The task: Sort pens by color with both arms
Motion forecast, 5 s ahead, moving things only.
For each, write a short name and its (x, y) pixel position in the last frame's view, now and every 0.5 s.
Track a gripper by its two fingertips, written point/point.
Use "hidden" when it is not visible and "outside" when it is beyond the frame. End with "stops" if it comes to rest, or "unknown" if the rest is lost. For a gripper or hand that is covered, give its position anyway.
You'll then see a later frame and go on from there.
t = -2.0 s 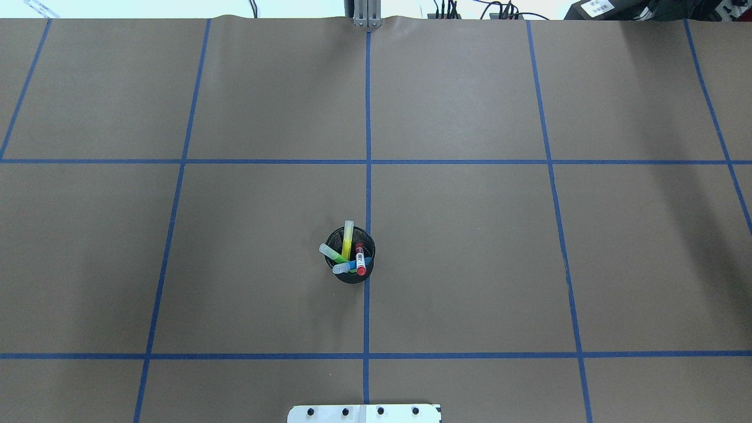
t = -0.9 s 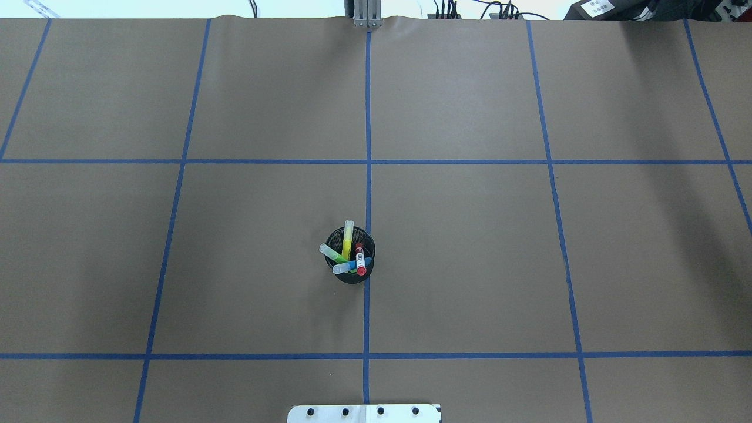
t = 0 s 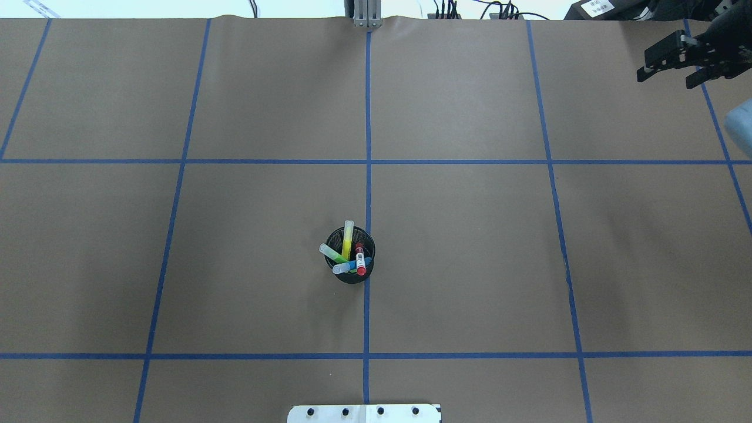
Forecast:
robot's right gripper: (637, 78)/(682, 85) (567, 70)/(618, 75) (486, 92)/(538, 87) (413, 120)/(465, 108) (350, 148)/(401, 130) (320, 161)/(366, 136) (301, 181)/(351, 159) (305, 194)/(360, 188) (320, 217)/(372, 212) (307, 229)/(358, 233) (304, 235)/(349, 245)

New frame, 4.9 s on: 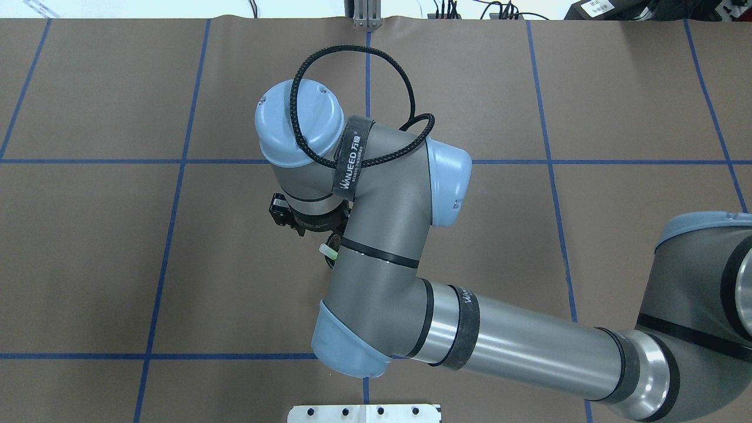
robot's right gripper: (303, 231)/(350, 240) (305, 244)/(346, 259) (317, 247)/(354, 266) (320, 250)/(353, 270) (320, 264)/(349, 282) (325, 269)/(352, 286) (325, 269)/(351, 286) (326, 266)/(350, 281) (329, 259)/(351, 273) (330, 264)/(349, 277) (327, 269)/(346, 282)

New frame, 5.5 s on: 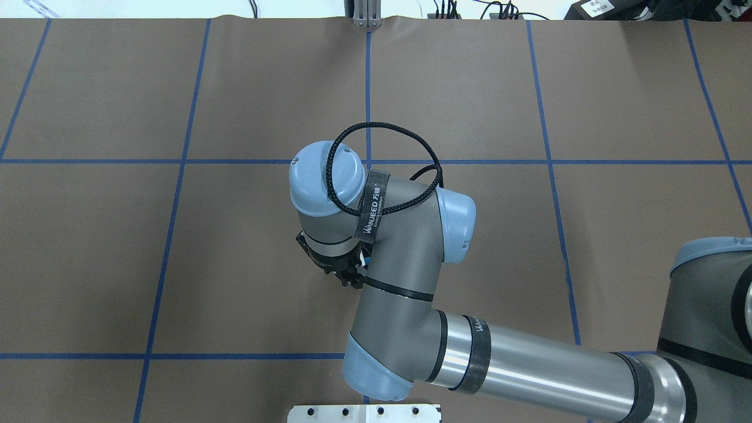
robot's left gripper: outside outside outside outside outside outside outside outside outside (3, 114)/(51, 114) (63, 119)/(112, 115)
robot's right gripper: (329, 270)/(345, 281) (331, 269)/(346, 279) (335, 268)/(343, 274) (332, 268)/(339, 273) (334, 268)/(342, 274) (341, 271)/(350, 277) (362, 251)/(371, 258) (397, 208)/(407, 213) (423, 164)/(433, 167) (413, 146)/(422, 148) (388, 154)/(396, 156)

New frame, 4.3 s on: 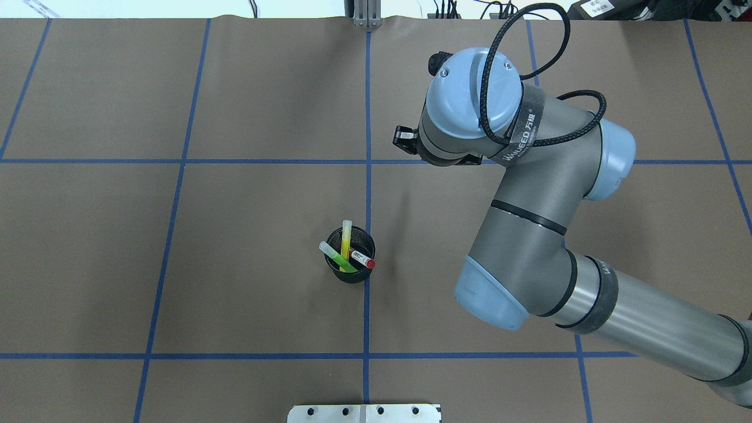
robot's left gripper: outside/(16, 115) (49, 117)/(97, 114) (69, 120)/(117, 115) (80, 120)/(129, 113) (146, 149)/(197, 125) (205, 184)/(252, 144) (251, 228)/(294, 186) (293, 223)/(340, 196) (320, 240)/(365, 216) (340, 266)/(381, 239) (345, 267)/(379, 245)
robot's right gripper: (422, 150)/(431, 152) (394, 147)/(402, 149) (385, 163)/(394, 164) (379, 154)/(414, 157) (407, 151)/(451, 151) (438, 152)/(482, 151) stops

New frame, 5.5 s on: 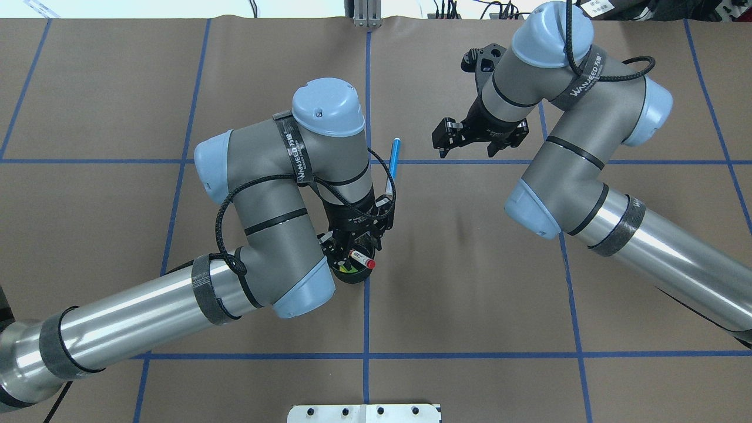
red and white marker: (361, 257) (361, 257) (361, 257) (361, 257) (362, 258) (362, 259) (362, 261) (362, 248) (339, 176) (326, 126) (333, 133)
robot's left gripper: (348, 266)/(376, 248) (352, 269)/(378, 253) (357, 275)/(379, 261) (360, 273)/(377, 263) (360, 272)/(374, 264) (364, 272)/(373, 267) (362, 274)/(371, 269) (363, 260)/(373, 255) (343, 192)/(353, 188) (328, 134)/(337, 133) (334, 118)/(343, 118)

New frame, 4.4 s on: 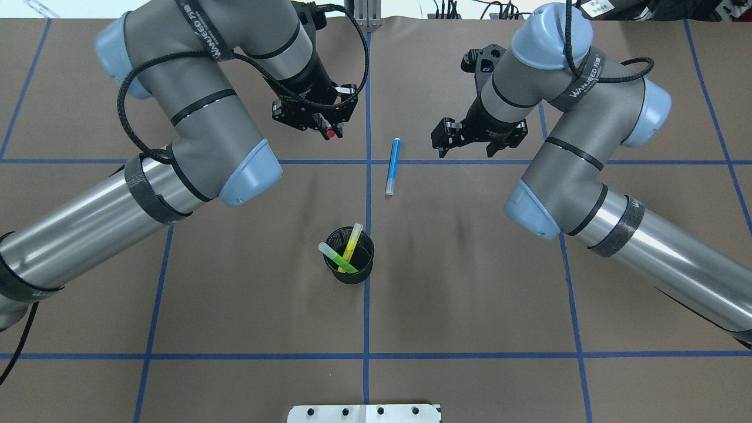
red and white marker: (325, 126) (333, 132) (340, 138) (353, 159) (372, 175) (368, 170) (368, 170) (368, 170) (368, 170) (368, 170) hidden
robot's left gripper: (330, 137)/(339, 136) (332, 118)/(340, 117) (345, 143)/(353, 143) (352, 167)/(360, 167) (341, 159)/(376, 160) (291, 127)/(336, 128) (221, 124)/(267, 128) (183, 101)/(229, 108) (154, 81)/(202, 91) (126, 69)/(175, 78) (101, 67)/(150, 79)
robot's right gripper: (441, 154)/(485, 153) (441, 153)/(485, 153) (442, 148)/(486, 148) (443, 141)/(487, 142) (438, 136)/(483, 139) (406, 122)/(452, 133) (377, 120)/(421, 144) (358, 131)/(397, 166) (342, 169)/(383, 202) (349, 181)/(380, 223) (335, 206)/(361, 248)

